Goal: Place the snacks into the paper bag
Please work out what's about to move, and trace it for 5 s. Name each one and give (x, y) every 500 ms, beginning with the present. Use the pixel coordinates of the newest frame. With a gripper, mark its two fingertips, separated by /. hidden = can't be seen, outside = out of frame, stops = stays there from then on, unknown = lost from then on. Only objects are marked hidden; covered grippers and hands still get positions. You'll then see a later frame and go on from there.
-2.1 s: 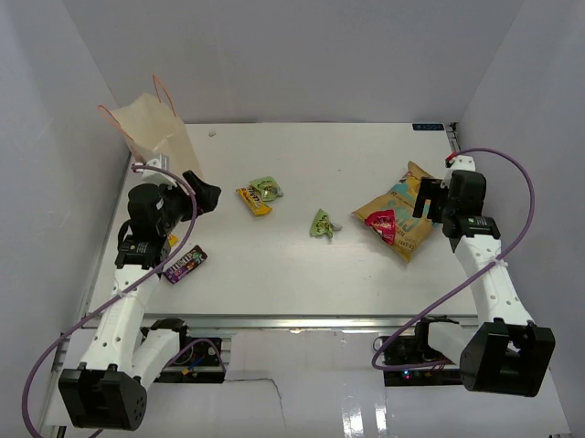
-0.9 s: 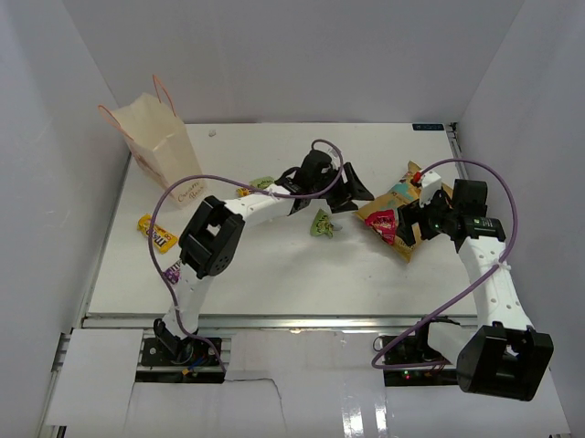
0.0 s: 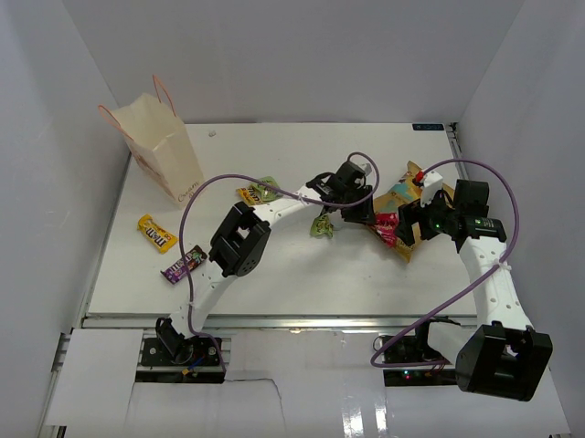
small red snack packet: (385, 226) (374, 214) (292, 160) (167, 109) (163, 114) hidden hidden hidden hidden hidden hidden
large brown and teal chip bag: (409, 209) (410, 208) (410, 208) (410, 208) (410, 208) (410, 208) (410, 208) (411, 209) (403, 216) (386, 222) (382, 219)
robot's left gripper: (367, 222)/(376, 222) (375, 221)/(375, 221) (275, 146)/(275, 146) (151, 119)/(151, 119) (145, 124)/(145, 124) (132, 129)/(153, 114) (159, 128)/(182, 111) (242, 178)/(257, 162) (297, 201)/(313, 183) (342, 217)/(358, 202) (350, 213)/(350, 213)
robot's right gripper: (395, 231)/(418, 218) (394, 231)/(418, 218) (392, 231)/(414, 217) (389, 230)/(411, 216) (390, 231)/(412, 216) (384, 238)/(406, 222) (379, 238)/(401, 216) (388, 240)/(395, 232) (380, 238)/(381, 237) (364, 238)/(365, 238) (363, 234)/(364, 234)

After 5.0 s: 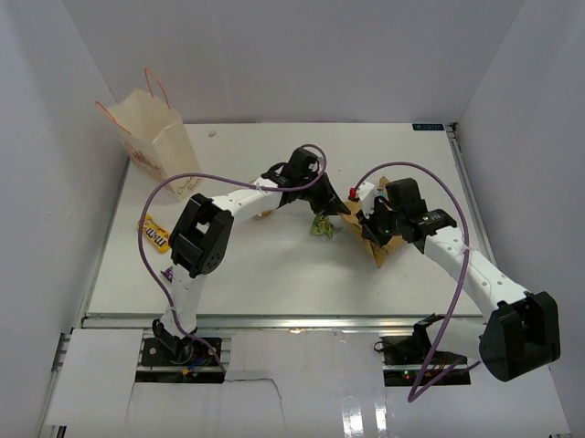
paper bag with orange handles: (156, 143) (156, 143) (156, 143) (156, 143) (156, 143) (156, 143) (156, 143) (156, 143) (158, 145) (161, 147) (170, 153)
large brown and teal chip bag: (384, 221) (360, 204) (293, 124) (202, 73) (151, 66) (158, 44) (150, 49) (140, 63) (154, 94) (163, 113) (167, 125)
robot's left gripper: (349, 213)/(349, 213) (332, 191)/(332, 191) (282, 114)/(282, 114) (174, 55)/(174, 55) (121, 38)/(121, 38) (141, 17)/(141, 17) (130, 20)/(130, 20) (121, 34)/(121, 34) (144, 71)/(144, 71) (138, 82)/(138, 82) (141, 100)/(141, 100)
robot's right gripper: (363, 235)/(364, 234) (371, 200)/(392, 178) (375, 204)/(396, 185) (374, 211)/(394, 194) (373, 217)/(393, 200) (372, 220)/(391, 204) stops

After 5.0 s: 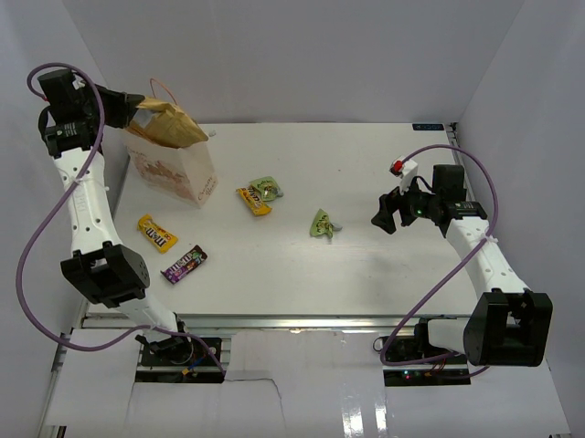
large brown and teal chip bag: (167, 124) (170, 130) (163, 142) stops
small green snack packet: (324, 225) (324, 225) (324, 225) (324, 225) (324, 223) (210, 139) (173, 140) (175, 129) (166, 151) stops
robot's left gripper: (141, 97)/(141, 97) (138, 112)/(137, 99) (118, 69)/(124, 44) (162, 129)/(185, 121) (165, 180)/(188, 169) (175, 243)/(188, 221) (178, 253)/(191, 231) (180, 253)/(192, 231) (181, 249)/(194, 227) (186, 246)/(199, 224) (249, 243)/(269, 227)
robot's right gripper: (372, 220)/(391, 204) (372, 223)/(391, 207) (354, 235)/(368, 218) (316, 229)/(334, 217) (322, 229)/(326, 226) (213, 142)/(215, 135) (172, 148)/(176, 142) (172, 137)/(177, 132) (165, 145)/(182, 122) (178, 154)/(192, 123) (302, 193)/(311, 168)

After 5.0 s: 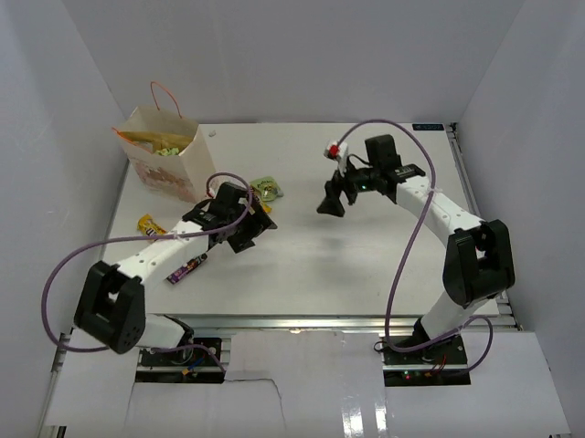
yellow M&M's packet: (254, 201) (254, 201) (256, 200) (224, 143) (158, 122) (160, 124) (162, 141) hidden (159, 144) stops
small green snack packet: (266, 188) (267, 188) (268, 186) (277, 186) (277, 186) (277, 186) (277, 186) (277, 186) (277, 186) (278, 185) (274, 169)
robot's left gripper: (253, 242)/(273, 225) (245, 213)/(263, 200) (252, 201)/(255, 199) (201, 125)/(204, 121) (153, 133)/(155, 129) (154, 122)/(156, 115) (152, 116)/(158, 96) (265, 160)/(282, 153) (274, 189)/(291, 181) (271, 190)/(283, 184) (271, 181)/(277, 179)
robot's right gripper: (316, 209)/(326, 188) (350, 231)/(363, 214) (352, 231)/(365, 214) (351, 233)/(363, 217) (350, 232)/(362, 215) (350, 232)/(362, 215) (349, 232)/(360, 216) (343, 226)/(355, 212) (347, 228)/(360, 214) stops

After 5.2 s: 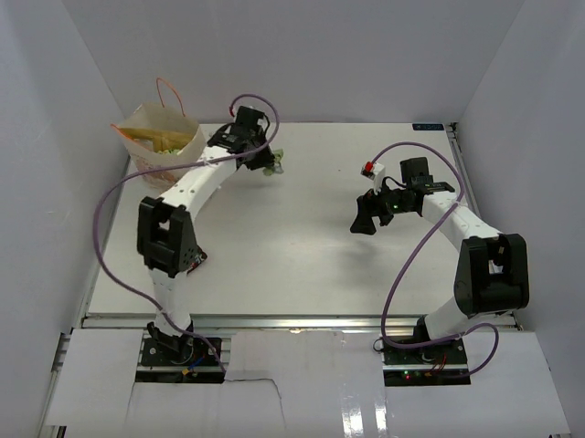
small green snack packet: (272, 162) (159, 110) (147, 116) (153, 115) (157, 118) hidden hidden hidden hidden hidden hidden
purple and brown M&M's packet: (184, 265) (184, 265) (184, 265) (184, 265) (184, 265) (184, 265) (184, 265) (184, 265) (184, 264) (189, 262) (237, 240)
robot's left gripper: (265, 163)/(270, 161) (116, 112)/(119, 105) (142, 122)/(144, 115) (145, 116)/(147, 110) (146, 110)/(154, 90) (129, 132)/(149, 113) (155, 238)/(171, 215) (152, 249)/(169, 226) (152, 252)/(170, 229) (175, 260)/(188, 237) (207, 242)/(217, 227)
robot's right gripper: (351, 229)/(364, 215) (351, 228)/(364, 214) (350, 227)/(364, 213) (350, 228)/(363, 213) (350, 228)/(362, 213) (317, 253)/(306, 226) (212, 239)/(217, 219) (193, 253)/(207, 248) (195, 258)/(207, 256) (204, 255)/(204, 255) (252, 220)/(252, 220)

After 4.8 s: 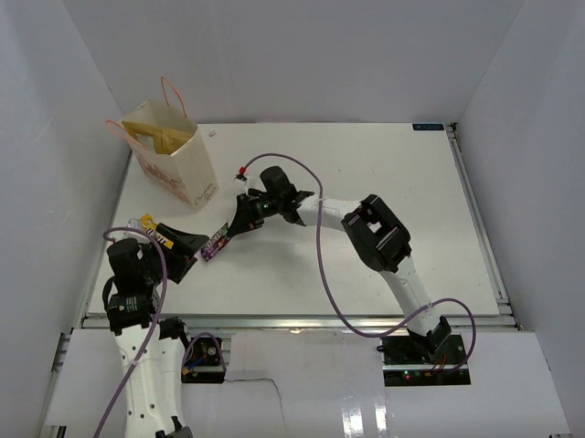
purple and brown M&M's packet: (216, 242) (259, 238) (282, 245) (285, 246) (278, 235) (239, 182) (218, 163) (196, 143) (180, 129) stops
robot's left gripper: (196, 256)/(206, 236) (243, 234)/(256, 229) (264, 219)/(272, 232) (288, 237)/(292, 249) (290, 243)/(290, 244) (233, 163)/(236, 162) (151, 103)/(152, 99) (153, 117)/(155, 103) (154, 100)/(164, 79) (145, 211)/(165, 189) (151, 243)/(166, 219)
robot's right gripper: (227, 234)/(227, 234) (273, 226)/(273, 226) (299, 238)/(299, 238) (298, 236)/(297, 235) (296, 232)/(295, 228) (330, 206)/(336, 185) (333, 221)/(342, 202) (338, 218)/(347, 200) (338, 221)/(345, 202) (339, 223)/(347, 203) (343, 220)/(355, 203)

